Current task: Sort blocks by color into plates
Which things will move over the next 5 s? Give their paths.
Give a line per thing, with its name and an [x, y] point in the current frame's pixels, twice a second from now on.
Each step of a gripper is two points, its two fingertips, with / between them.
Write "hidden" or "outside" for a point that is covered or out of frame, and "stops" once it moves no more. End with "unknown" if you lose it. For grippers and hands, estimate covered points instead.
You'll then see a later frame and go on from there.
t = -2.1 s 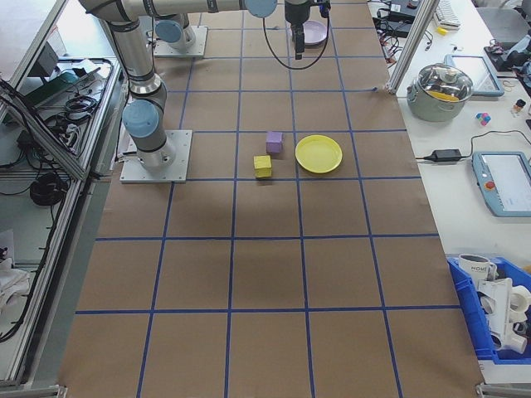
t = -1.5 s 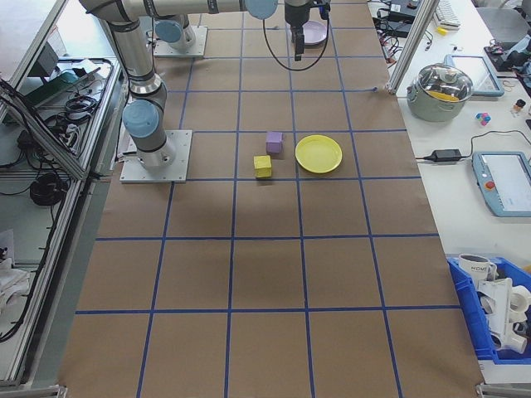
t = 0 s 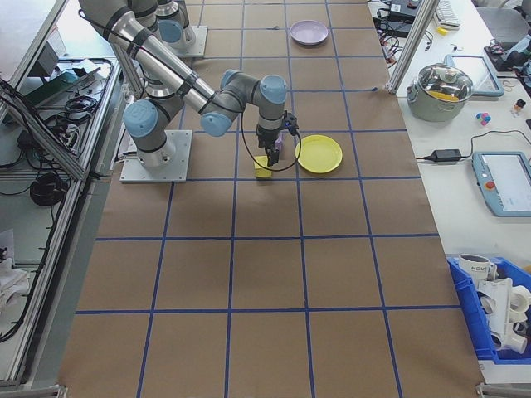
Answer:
yellow block: [263, 167] [263, 167] [263, 167] [270, 163] [284, 156] [297, 149] [308, 147] [311, 148] stops
right gripper: [272, 165]/[268, 150] [270, 168]/[267, 154] [269, 170]/[265, 159] [275, 168]/[272, 157] [288, 161]/[286, 151] [300, 154]/[300, 144] [312, 152]/[312, 142] [309, 148]/[310, 137] [303, 144]/[305, 131] [296, 142]/[298, 128] [288, 143]/[290, 131]

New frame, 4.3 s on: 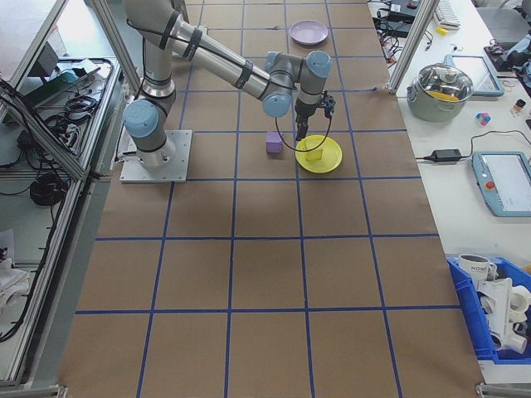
purple block: [274, 142] [275, 141] [276, 141] [276, 131] [274, 99] [271, 86] [269, 78] [267, 69] stops
right gripper: [299, 141]/[301, 127] [291, 142]/[293, 130] [283, 144]/[285, 134] [277, 136]/[279, 127] [274, 104]/[275, 95] [273, 90]/[273, 80] [271, 80]/[271, 70] [270, 70]/[269, 60] [275, 70]/[275, 59] [280, 69]/[280, 59] [280, 64]/[280, 54]

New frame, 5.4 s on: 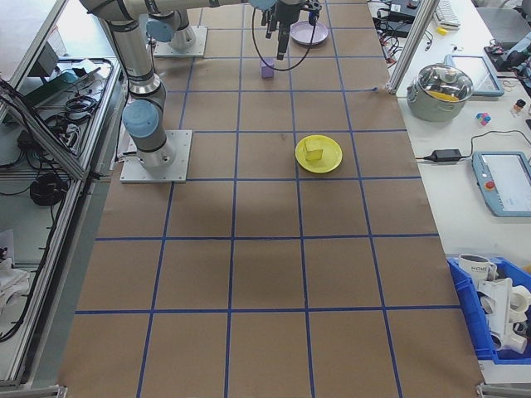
purple block: [267, 68] [267, 68] [267, 68] [267, 68] [269, 63] [270, 57] [273, 50] [291, 27] [306, 8] [308, 17] [309, 25]
left gripper: [268, 38]/[264, 26] [267, 49]/[263, 36] [267, 59]/[264, 47] [269, 69]/[265, 58] [270, 66]/[267, 56] [273, 60]/[269, 51] [276, 53]/[273, 45] [293, 30]/[289, 23] [308, 11]/[305, 4] [310, 17]/[307, 8] [311, 23]/[309, 13]

